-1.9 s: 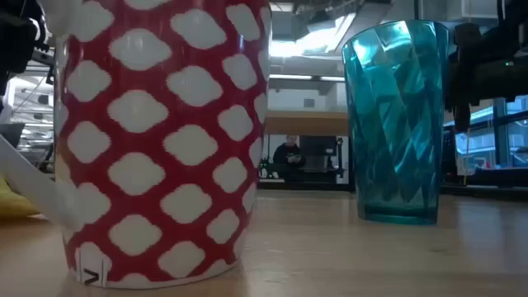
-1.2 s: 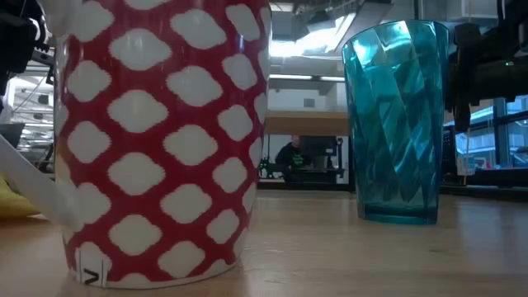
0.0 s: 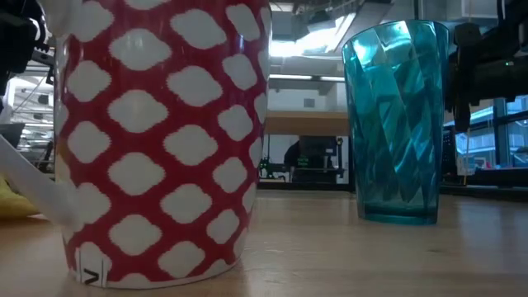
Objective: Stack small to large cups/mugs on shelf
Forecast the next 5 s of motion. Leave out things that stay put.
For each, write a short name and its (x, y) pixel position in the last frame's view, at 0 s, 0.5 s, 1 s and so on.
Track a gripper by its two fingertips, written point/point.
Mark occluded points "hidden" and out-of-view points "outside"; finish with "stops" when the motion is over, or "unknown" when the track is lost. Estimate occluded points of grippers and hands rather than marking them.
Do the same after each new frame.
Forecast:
robot's right gripper: (406, 83)/(407, 84) (406, 74)/(406, 75) outside outside outside outside outside outside outside outside outside

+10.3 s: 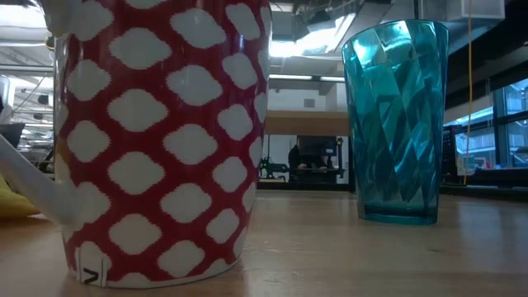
robot's left gripper: outside outside outside outside (145, 19)/(145, 15) outside outside outside (119, 34)/(139, 18) (109, 76)/(129, 62) (126, 101)/(137, 94)

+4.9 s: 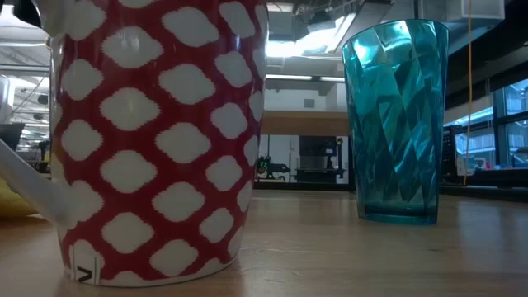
red and white patterned mug: (151, 133) (193, 117) (217, 89) (241, 61) (257, 47) (263, 62) (269, 71) (267, 73) (261, 77) stops
robot's left gripper: (114, 101)/(130, 91) (173, 107)/(175, 105) outside (238, 35)/(239, 35) (236, 43)/(237, 43) (242, 59)/(243, 58) (250, 67)/(251, 66) (249, 68)/(250, 67) (243, 71)/(244, 70) stops
robot's right gripper: outside outside outside (373, 16)/(373, 16) (342, 23)/(343, 23) (309, 59)/(309, 59) (302, 68)/(302, 68) (300, 80)/(300, 80) (300, 80)/(300, 80) (289, 85)/(289, 85) (279, 92)/(279, 92)

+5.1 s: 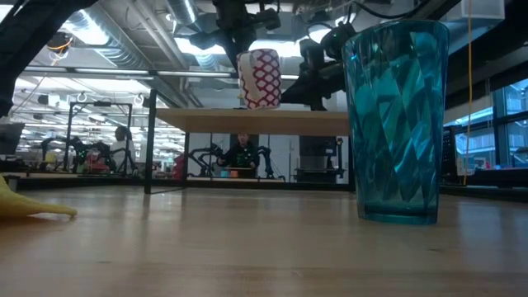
red and white patterned mug: (259, 79) (260, 81) (265, 84) stops
robot's left gripper: (241, 73)/(242, 73) (241, 73)/(243, 73) (248, 81)/(250, 80) (247, 81)/(253, 79) (249, 71)/(255, 68) (243, 65)/(249, 63) (242, 66)/(248, 63) (242, 66)/(248, 64) (242, 66)/(248, 63) (244, 65)/(250, 62) (229, 66)/(235, 64)
robot's right gripper: (279, 92)/(279, 92) (279, 92)/(279, 92) (279, 90)/(279, 90) (280, 91)/(280, 91) (281, 94)/(281, 94) (289, 100)/(289, 100) (297, 91)/(297, 92) (293, 79)/(293, 79) (290, 83)/(290, 84) (289, 87)/(289, 88) (291, 88)/(291, 88)

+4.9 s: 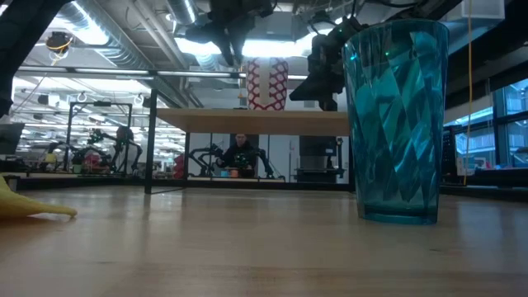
robot's left gripper: (233, 66)/(239, 64) (227, 65)/(233, 63) (229, 66)/(234, 64) (231, 69)/(236, 68) (235, 30)/(240, 27) outside outside outside outside outside outside
robot's right gripper: (291, 89)/(291, 89) (288, 81)/(288, 81) (287, 80)/(287, 81) (286, 84)/(286, 84) (295, 11)/(295, 12) outside outside outside outside outside outside

